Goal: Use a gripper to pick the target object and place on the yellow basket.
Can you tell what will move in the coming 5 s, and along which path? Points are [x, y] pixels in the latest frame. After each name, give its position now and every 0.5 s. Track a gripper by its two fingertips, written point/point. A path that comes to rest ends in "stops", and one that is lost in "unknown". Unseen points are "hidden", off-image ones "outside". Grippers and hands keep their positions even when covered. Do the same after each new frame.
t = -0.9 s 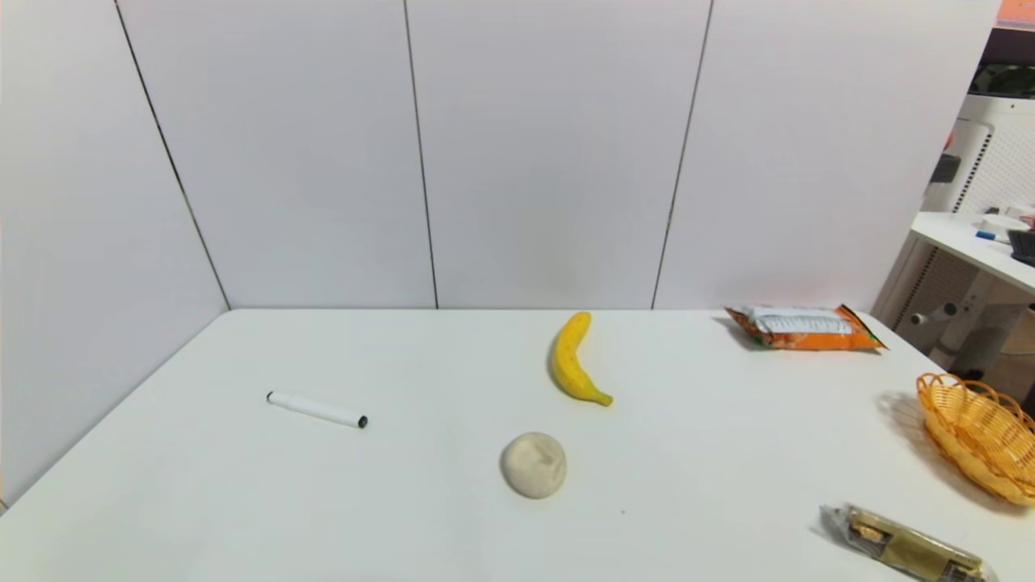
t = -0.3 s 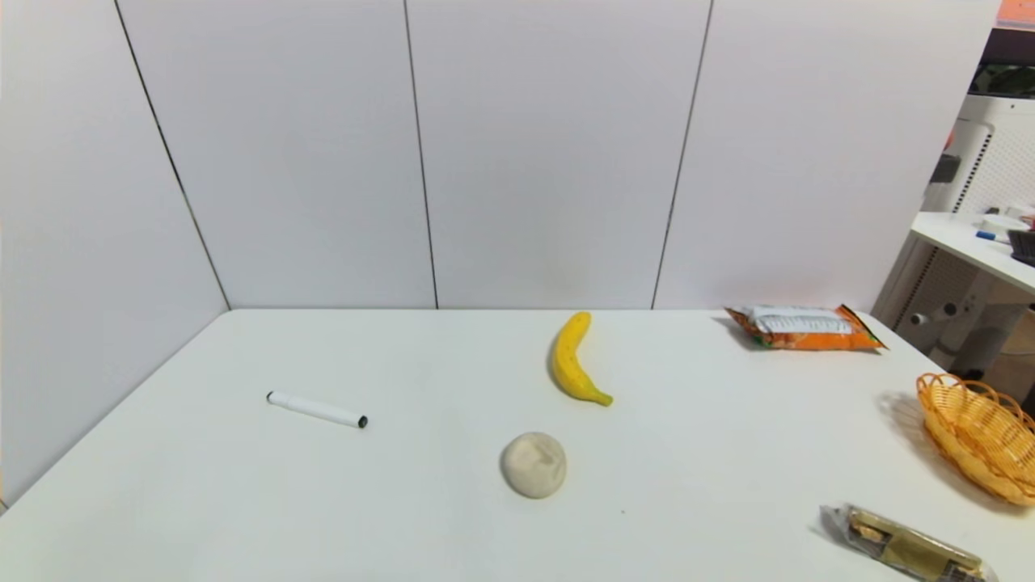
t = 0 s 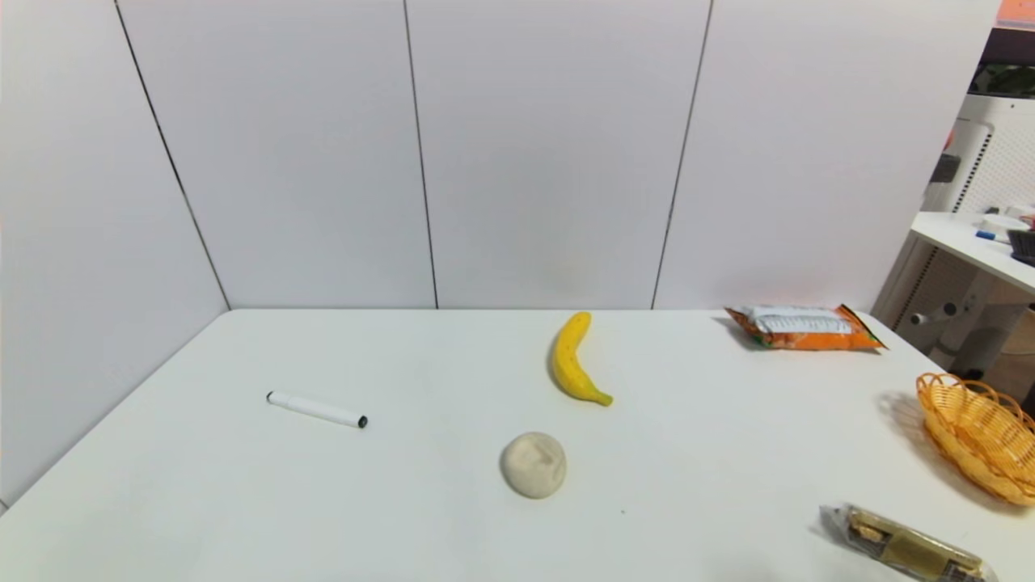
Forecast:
yellow banana: [572, 362] [572, 362] [572, 362] [572, 362] [572, 362] [572, 362] [580, 363] [636, 323] [710, 268] [956, 305] [1033, 375]
robot's right gripper: outside [796, 261]/[870, 202] [591, 262]/[663, 247] [544, 320]/[609, 308] [541, 350]/[602, 341] [541, 369]/[600, 359] [561, 373]/[584, 369] [575, 346]/[592, 343] [693, 277]/[713, 273] [939, 318]/[968, 315] outside

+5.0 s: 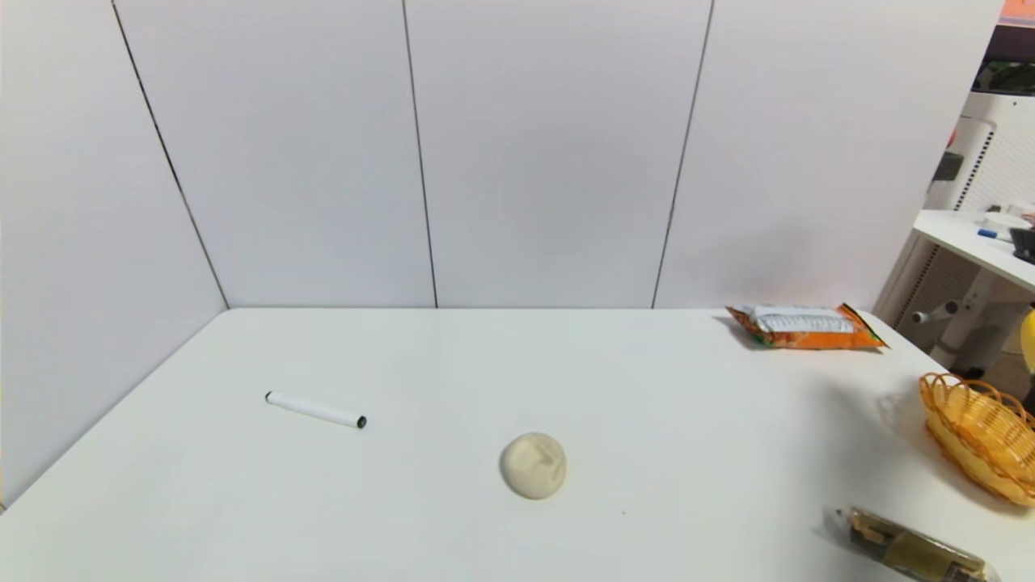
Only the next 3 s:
yellow banana: [1033, 375] [1029, 397] [1007, 412] [980, 414] stops
robot's right gripper: outside [1023, 416]/outside [1010, 437]/[1031, 430] [992, 442]/outside [1008, 375]/outside [1008, 447]/outside outside

